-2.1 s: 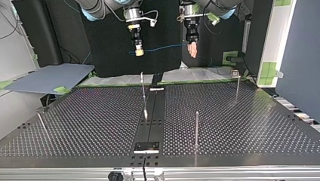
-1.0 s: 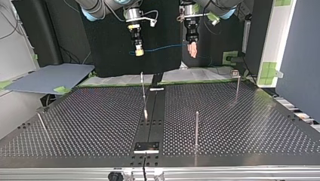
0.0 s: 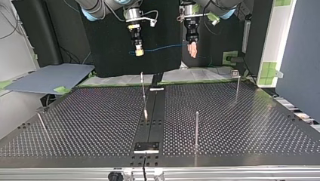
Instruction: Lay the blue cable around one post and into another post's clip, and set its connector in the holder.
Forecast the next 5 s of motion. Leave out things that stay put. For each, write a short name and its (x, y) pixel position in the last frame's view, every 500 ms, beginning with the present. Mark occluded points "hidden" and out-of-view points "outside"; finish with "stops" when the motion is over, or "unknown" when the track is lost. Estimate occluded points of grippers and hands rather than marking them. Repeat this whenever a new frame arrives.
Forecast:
blue cable: (181, 46) (181, 45) (181, 45) (180, 40) (180, 39) (180, 44) (178, 49) (173, 57) (175, 67) (177, 78) (180, 88)
robot's left gripper: (192, 49) (192, 49) (192, 49) (186, 44) (187, 43) (188, 47) (193, 50) (190, 61) (206, 72) (217, 84) (221, 97)
robot's right gripper: (139, 52) (140, 52) (140, 52) (142, 47) (142, 47) (138, 49) (128, 59) (125, 64) (116, 71) (114, 81) (121, 91)

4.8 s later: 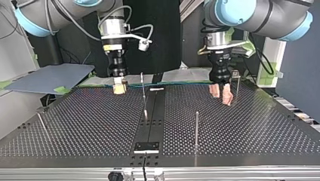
blue cable: (179, 82) (180, 96) (182, 107) (187, 124) (185, 123) (183, 121) (182, 121) (181, 120) (179, 118) (177, 115) (175, 110)
robot's left gripper: (221, 92) (221, 108) (225, 123) (224, 142) (227, 139) (220, 130) (215, 123) stops
robot's right gripper: (121, 87) (118, 100) (115, 105) (112, 112) (102, 118) (100, 114) (103, 102) (102, 90) (108, 72) (109, 55) (111, 38)

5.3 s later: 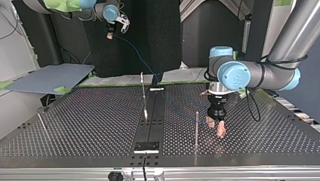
blue cable: (174, 108) (175, 105) (176, 103) stops
robot's right gripper: (111, 34) (111, 34) (107, 44) (102, 54) (99, 68) (97, 71) (104, 64) stops

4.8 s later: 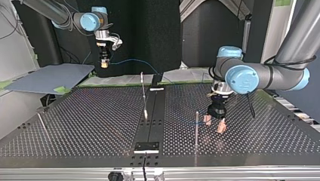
robot's left gripper: (215, 122) (217, 121) (214, 115) (214, 103) (211, 87) (195, 63) (189, 47) (177, 40) (165, 38) (152, 33) (154, 37)
robot's right gripper: (106, 64) (106, 63) (107, 63) (107, 63) (105, 62) (101, 62) (101, 65) (106, 64) (109, 64) (112, 63) (112, 63)

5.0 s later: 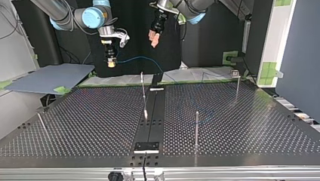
robot's left gripper: (154, 37) (159, 47) (165, 72) (190, 100) (211, 120) (213, 109) (208, 98) (208, 97) (209, 85) (217, 76) (223, 70)

